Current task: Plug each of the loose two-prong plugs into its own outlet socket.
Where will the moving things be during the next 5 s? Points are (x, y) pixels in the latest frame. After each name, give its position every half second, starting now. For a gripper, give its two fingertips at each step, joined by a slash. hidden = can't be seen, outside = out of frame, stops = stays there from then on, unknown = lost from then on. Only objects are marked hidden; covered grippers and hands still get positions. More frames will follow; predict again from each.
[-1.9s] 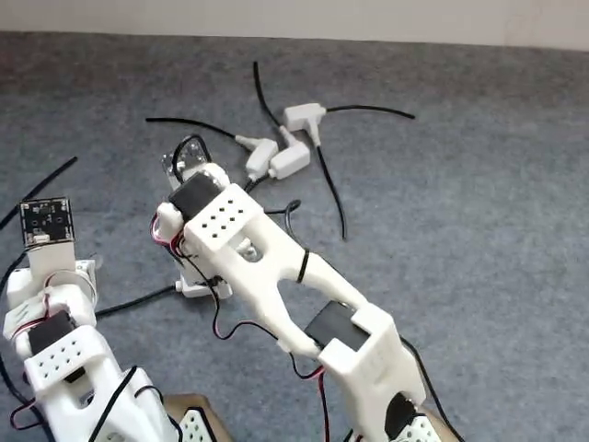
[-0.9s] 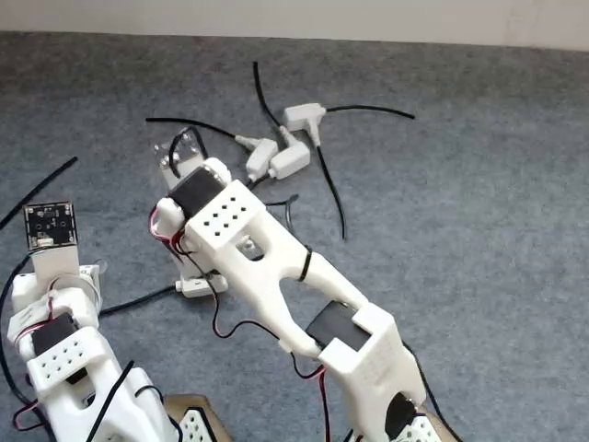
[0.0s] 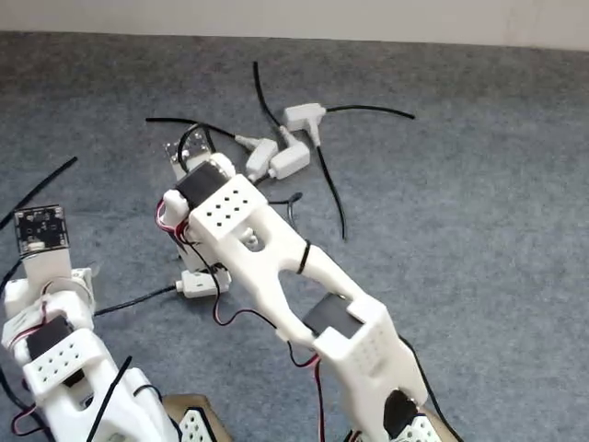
white two-prong plug with black cord: (216, 271) (211, 263) (213, 265) (208, 271) (202, 268) (191, 206) (187, 139) (184, 99) hidden hidden (283, 288)
left gripper: (52, 268)/(95, 263) (50, 269)/(93, 264) (50, 269)/(93, 264) (50, 269)/(93, 264) (53, 273)/(96, 270) (78, 299)/(121, 303) (98, 291)/(142, 302) (114, 287)/(159, 302) (120, 287)/(164, 302) (119, 285)/(163, 301) (116, 288)/(160, 304)
right gripper: (208, 270)/(223, 264) (202, 262)/(217, 256) (204, 264)/(219, 259) (200, 271)/(215, 265) (196, 269)/(210, 263) (187, 213)/(201, 206) (185, 152)/(200, 144) (194, 153)/(208, 145) (207, 198)/(222, 190) (226, 209)/(241, 202) (276, 289)/(290, 280)

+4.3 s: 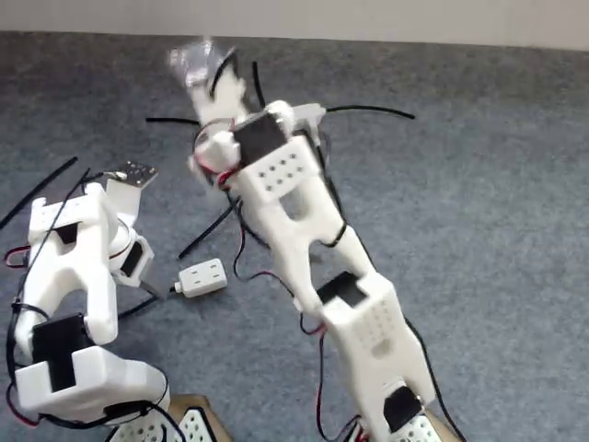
left gripper: (120, 285)/(164, 300) (117, 287)/(161, 303) (113, 289)/(156, 305) (107, 291)/(150, 306) (105, 292)/(147, 307) (98, 296)/(141, 308) (93, 285)/(137, 295) (90, 283)/(133, 292) (87, 292)/(130, 299) stops
right gripper: (206, 178)/(221, 170) (256, 257)/(270, 249) (286, 309)/(300, 300) (283, 320)/(297, 311) (279, 324)/(293, 315) (280, 316)/(294, 307) (285, 320)/(299, 311) (286, 329)/(300, 320) (285, 332)/(299, 323) (283, 326)/(297, 317) (285, 326)/(299, 317)

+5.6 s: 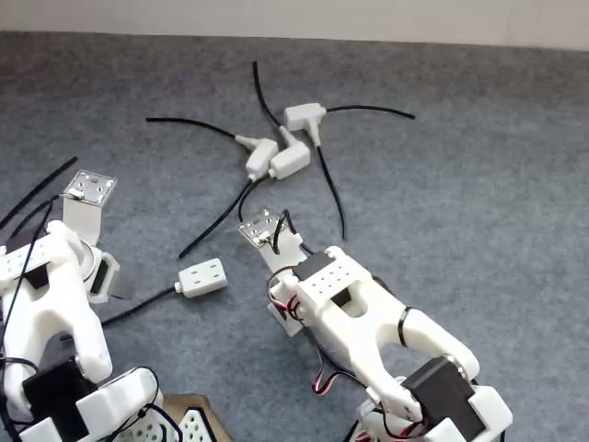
white two-prong plug with black cord: hidden (271, 267) (248, 262) (247, 256) (247, 267) (220, 288) (230, 280) (241, 273) (233, 268) (224, 263) (221, 265)
left gripper: (87, 292)/(130, 299) (83, 262)/(129, 267) (135, 255)/(187, 271) (169, 237)/(224, 260) (175, 213)/(229, 237) (179, 211)/(230, 235) (181, 214)/(231, 238) (183, 218)/(231, 241) (145, 230)/(194, 243) (106, 241)/(157, 245) (75, 250)/(127, 246)
right gripper: (287, 327)/(301, 318) (274, 285)/(288, 276) (251, 280)/(264, 271) (248, 273)/(262, 265) (243, 285)/(259, 277) (217, 307)/(232, 296) (229, 296)/(243, 285) (241, 285)/(254, 274) (230, 275)/(243, 266) (218, 265)/(232, 258) (213, 264)/(227, 259)

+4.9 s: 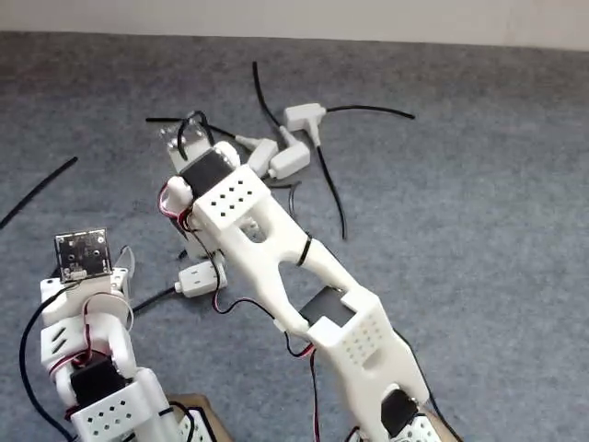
white two-prong plug with black cord: (217, 259) (211, 273) (211, 271) (212, 274) (214, 277) (213, 278) (213, 281) (214, 285) hidden hidden (243, 222)
left gripper: (75, 250)/(127, 246) (76, 250)/(128, 247) (76, 250)/(128, 247) (76, 250)/(128, 247) (76, 250)/(128, 247) (76, 250)/(128, 247) (76, 250)/(128, 247) (83, 254)/(135, 252) (100, 261)/(152, 265) (119, 258)/(168, 267) (140, 249)/(184, 262)
right gripper: (209, 257)/(224, 251) (203, 272)/(218, 267) (203, 271)/(218, 266) (204, 274)/(219, 268) (205, 277)/(220, 272) (205, 278)/(220, 273) (205, 282)/(220, 276) (208, 280)/(223, 274) (213, 263)/(227, 256) (227, 251)/(241, 243) (248, 243)/(261, 233)

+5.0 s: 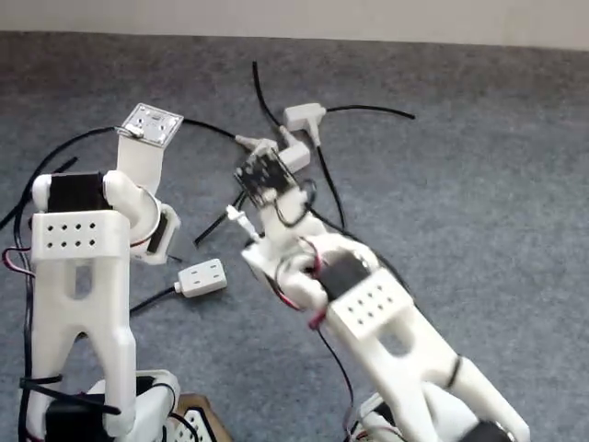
white two-prong plug with black cord: (243, 222) (242, 252) (233, 270) (234, 270) (235, 270) (208, 268) (212, 263) (219, 264) (215, 269) stops
left gripper: (140, 249)/(184, 262) (160, 239)/(204, 253) (173, 247)/(216, 261) (150, 242)/(194, 250) (126, 238)/(172, 240) (74, 261)/(119, 257) (72, 263)/(116, 259) (65, 267)/(109, 262) (62, 269)/(105, 263) (58, 272)/(101, 265) (54, 275)/(98, 267)
right gripper: (248, 243)/(261, 233) (247, 272)/(260, 262) (235, 284)/(248, 273) (236, 283)/(248, 272) (237, 282)/(249, 271) (200, 270)/(214, 263) (203, 262)/(218, 256) (210, 262)/(225, 256) (206, 266)/(221, 260) stops

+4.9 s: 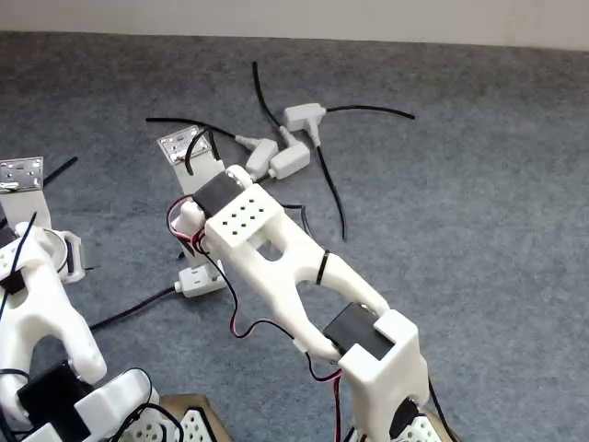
left gripper: (54, 275)/(98, 267) (54, 275)/(98, 267) (54, 275)/(98, 267) (54, 275)/(98, 267) (54, 275)/(98, 267) (46, 276)/(88, 266) (25, 277)/(66, 264) (5, 278)/(43, 262) (0, 274)/(36, 255) (0, 272)/(34, 254) (0, 271)/(31, 251)

